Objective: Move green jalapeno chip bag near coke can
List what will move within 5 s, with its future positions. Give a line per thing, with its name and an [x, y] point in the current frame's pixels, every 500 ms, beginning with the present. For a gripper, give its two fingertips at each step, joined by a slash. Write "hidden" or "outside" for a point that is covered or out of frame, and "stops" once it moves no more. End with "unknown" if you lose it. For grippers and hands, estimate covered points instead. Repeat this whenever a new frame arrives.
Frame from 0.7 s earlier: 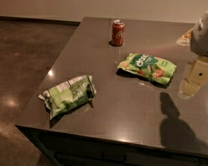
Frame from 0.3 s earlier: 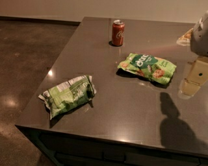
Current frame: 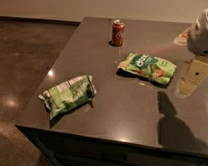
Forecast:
green jalapeno chip bag: [69, 96] [69, 96] [69, 96] [69, 96] [69, 96] [68, 94] [67, 92] [75, 74] [87, 54] [100, 48] [111, 45]
robot gripper: [180, 96]/[175, 42] [153, 98]/[146, 45] [126, 101]/[118, 50] [103, 105]/[97, 57] [91, 108]/[86, 62] [87, 102]/[84, 74] [82, 97]/[82, 85] [86, 77]/[85, 70] [95, 57]/[94, 51] [107, 52]/[106, 45] [116, 49]/[115, 43]

